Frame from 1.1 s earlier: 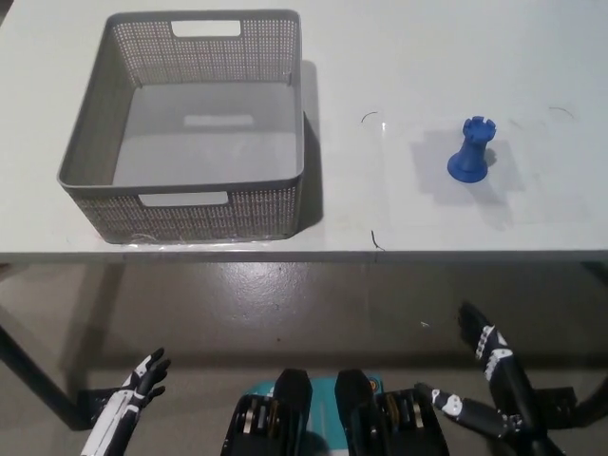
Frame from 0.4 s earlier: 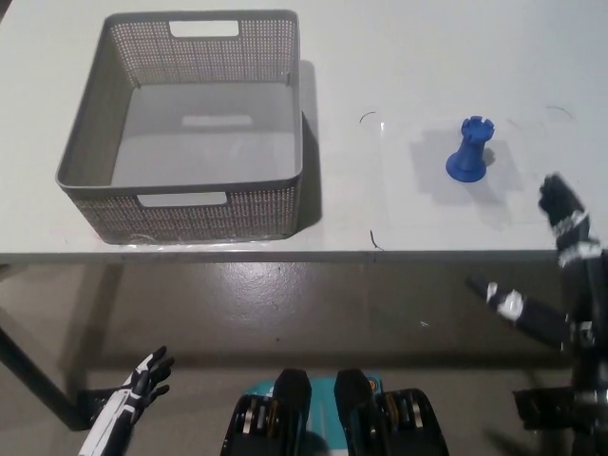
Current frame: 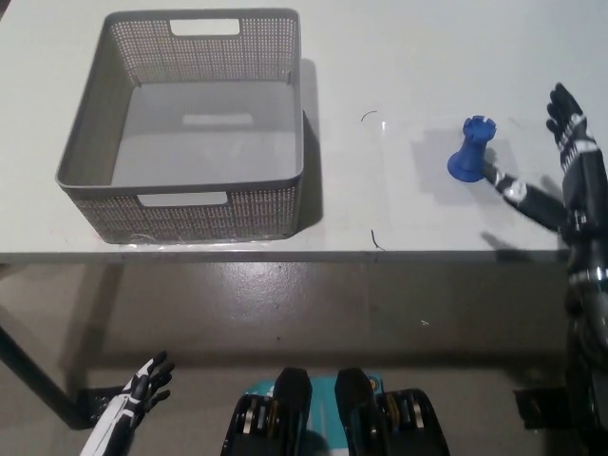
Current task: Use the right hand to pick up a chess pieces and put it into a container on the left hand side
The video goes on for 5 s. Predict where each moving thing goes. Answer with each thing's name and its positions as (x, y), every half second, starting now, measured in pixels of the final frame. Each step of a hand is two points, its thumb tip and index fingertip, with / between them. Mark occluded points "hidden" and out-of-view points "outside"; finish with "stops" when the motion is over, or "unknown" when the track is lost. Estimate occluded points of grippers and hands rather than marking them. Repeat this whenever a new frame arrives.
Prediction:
blue rook chess piece: (472, 151) (472, 151) (472, 151) (472, 151) (474, 151) (494, 158) (482, 111) (408, 24) (262, 2) (223, 51) (220, 90)
left robot hand: (172, 365)/(165, 352) (145, 383)/(163, 360) (144, 383)/(162, 360) (136, 384)/(156, 361) (128, 386)/(149, 362) (126, 384)/(147, 359) (124, 384)/(146, 359) (124, 383)/(147, 358) (127, 379)/(148, 353) (129, 374)/(151, 349) (131, 366)/(155, 341)
right robot hand: (483, 165)/(559, 85) (456, 113)/(519, 60) (438, 126)/(493, 88) (432, 141)/(485, 104) (451, 132)/(492, 104) (474, 137)/(472, 123) (463, 91)/(465, 74) (386, 4)/(390, 0) (233, 0)/(237, 0) (193, 33)/(192, 0) (190, 84)/(191, 21)

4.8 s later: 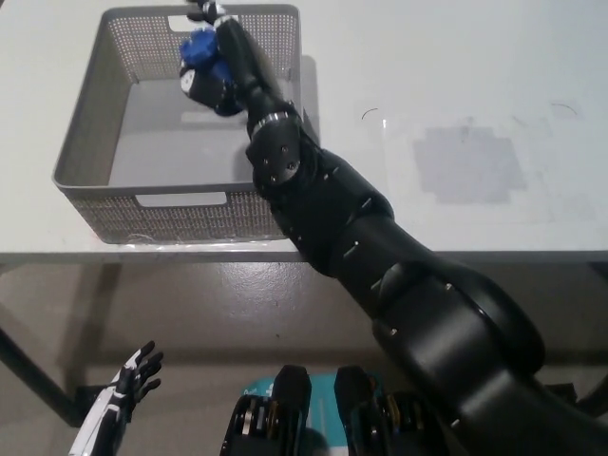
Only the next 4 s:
blue rook chess piece: (215, 74) (229, 115) (195, 169) (178, 203) (179, 208) stops
left robot hand: (129, 369)/(153, 343) (134, 363)/(159, 337) (139, 360)/(162, 335) (142, 359)/(163, 334) (142, 358)/(164, 333) (142, 361)/(164, 336) (141, 374)/(164, 350) (140, 376)/(164, 352) (140, 369)/(163, 347)
right robot hand: (184, 67)/(187, 0) (199, 108)/(196, 53) (199, 137)/(211, 64) (208, 93)/(232, 40) (247, 39)/(284, 3) (344, 156)/(391, 44) (402, 295)/(459, 196) (417, 377)/(475, 295) (412, 391)/(464, 315)

